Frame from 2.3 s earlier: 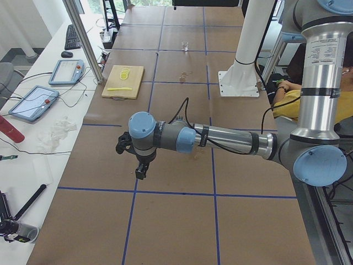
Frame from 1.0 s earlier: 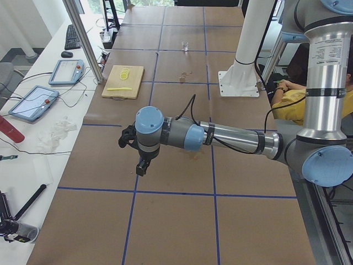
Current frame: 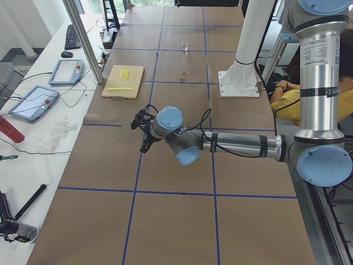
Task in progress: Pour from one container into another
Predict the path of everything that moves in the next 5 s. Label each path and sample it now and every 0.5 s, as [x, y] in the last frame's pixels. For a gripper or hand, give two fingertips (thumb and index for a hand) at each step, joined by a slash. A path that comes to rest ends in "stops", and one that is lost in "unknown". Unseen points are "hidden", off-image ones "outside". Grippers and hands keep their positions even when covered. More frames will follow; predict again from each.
human hand on the left: [280, 83]/[277, 83] outside outside outside outside outside outside [289, 79]/[287, 76] [288, 75]/[285, 72] [287, 67]/[283, 64] [288, 66]/[284, 63]
robot's left gripper: [142, 151]/[152, 135] [155, 120]/[161, 107] [168, 113]/[171, 100] [181, 125]/[183, 111] [187, 128]/[188, 115] [186, 128]/[189, 117] [182, 128]/[184, 116] [176, 131]/[178, 119] [176, 131]/[177, 121] [175, 131]/[176, 127] [175, 122]/[176, 119]

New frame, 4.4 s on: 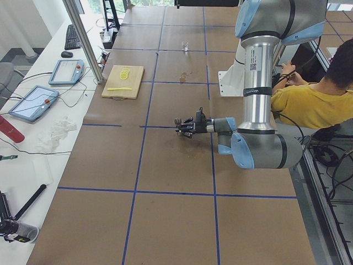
metal jigger: [178, 127] [177, 122] [176, 116] [175, 111] [176, 108] [177, 105] [177, 103] stops
robot's left gripper: [175, 131]/[176, 127] [175, 125]/[176, 122] [174, 117]/[175, 114] [172, 114]/[173, 111] [173, 110]/[175, 107] [174, 107]/[175, 104] stops
robot's right gripper: [179, 10]/[176, 7] [178, 10]/[176, 7] [177, 11]/[175, 8] [174, 18]/[171, 15] [179, 29]/[176, 25] [185, 37]/[182, 32] [192, 42]/[190, 36] [192, 45]/[191, 40] [192, 48]/[191, 42] [191, 48]/[190, 42] [188, 49]/[187, 43]

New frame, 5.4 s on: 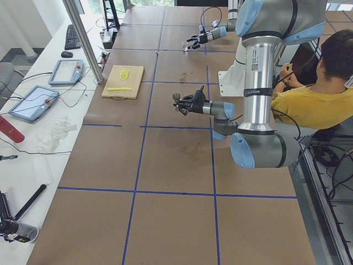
metal jigger: [177, 102] [177, 102] [177, 102] [177, 102] [176, 98] [173, 87] [170, 78] [170, 70] [171, 65] stops
small clear glass cup: [185, 47] [185, 47] [185, 47] [185, 47] [183, 46] [183, 48] [182, 49] [179, 49] [177, 48] [175, 45] [174, 43]
human hand on the right: [288, 74]/[286, 69] [288, 74]/[286, 69] [288, 74]/[286, 69] [288, 74]/[286, 69] [291, 74]/[291, 68] [302, 72]/[305, 64] [309, 71]/[314, 61] [309, 72]/[314, 62] [308, 71]/[312, 62] [304, 70]/[308, 62] [300, 69]/[304, 62]
robot's left gripper: [173, 105]/[175, 102] [173, 105]/[175, 102] [173, 105]/[175, 102] [173, 104]/[175, 101] [174, 104]/[175, 102] [172, 95]/[174, 93] [165, 80]/[167, 78] [165, 71]/[167, 70] [168, 66]/[170, 66] stops
robot's right gripper: [187, 49]/[186, 42] [186, 51]/[185, 45] [185, 52]/[184, 46] [183, 51]/[183, 47] [182, 48]/[182, 44] [182, 52]/[181, 49] [182, 52]/[181, 48] [180, 52]/[178, 47] [176, 51]/[173, 47] [176, 47]/[173, 42] [175, 47]/[172, 41]

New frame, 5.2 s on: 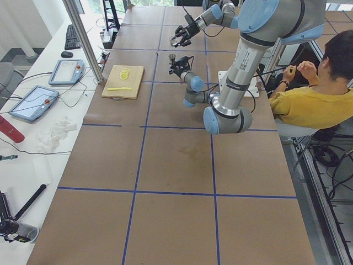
human hand on the right: [299, 69]/[302, 62] outside outside outside outside outside outside outside outside outside [287, 70]/[285, 67]

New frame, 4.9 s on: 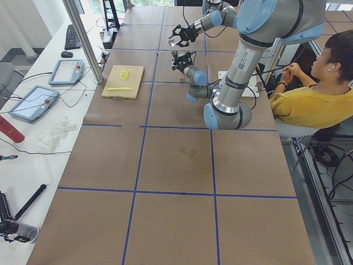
metal jigger: [175, 59] [175, 59] [175, 59] [175, 59] [173, 60] [171, 66] [169, 74] [166, 79] stops
small clear glass cup: [172, 41] [172, 41] [172, 40] [172, 40] [173, 38] [174, 39] [175, 42] [176, 44] [179, 47] [181, 50] [182, 51]
robot's left gripper: [173, 61]/[175, 60] [173, 61]/[176, 60] [173, 60]/[176, 59] [173, 60]/[175, 59] [171, 62]/[173, 61] [167, 65]/[170, 63] [166, 76]/[168, 74] [162, 82]/[164, 80] stops
robot's right gripper: [172, 46]/[169, 39] [172, 46]/[169, 39] [172, 46]/[169, 39] [172, 45]/[169, 38] [173, 43]/[170, 37] [173, 44]/[172, 39] [173, 49]/[173, 45] [174, 48]/[175, 44] [178, 51]/[178, 48] [179, 54]/[180, 50] [181, 54]/[181, 50]

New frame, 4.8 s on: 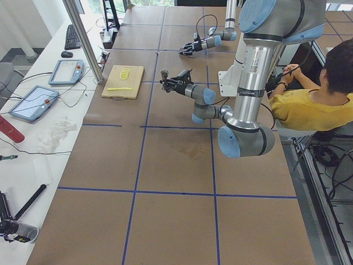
metal jigger: [164, 79] [164, 79] [164, 82] [161, 92] [159, 102] [164, 125] [168, 139] [170, 146] [176, 146] [180, 143] [182, 142]
human hand on the left: [292, 73]/[288, 69] [292, 73]/[289, 69] [293, 72]/[290, 68] [295, 68]/[292, 64] [297, 65]/[293, 60] outside outside [293, 65]/[290, 61] [293, 68]/[291, 64] [292, 71]/[288, 67] [291, 73]/[287, 69]
robot's left gripper: [160, 82]/[162, 80] [160, 81]/[162, 79] [160, 81]/[162, 79] [159, 83]/[161, 82] [154, 105]/[156, 104] [160, 131]/[162, 128] [163, 146]/[164, 143] [166, 150]/[168, 147] [177, 149]/[178, 146] [179, 145]/[180, 142] [179, 145]/[180, 142]
robot's right gripper: [180, 54]/[180, 50] [181, 55]/[181, 50] [183, 53]/[183, 47] [189, 48]/[188, 42] [189, 40]/[187, 35] [183, 38]/[182, 32] stops

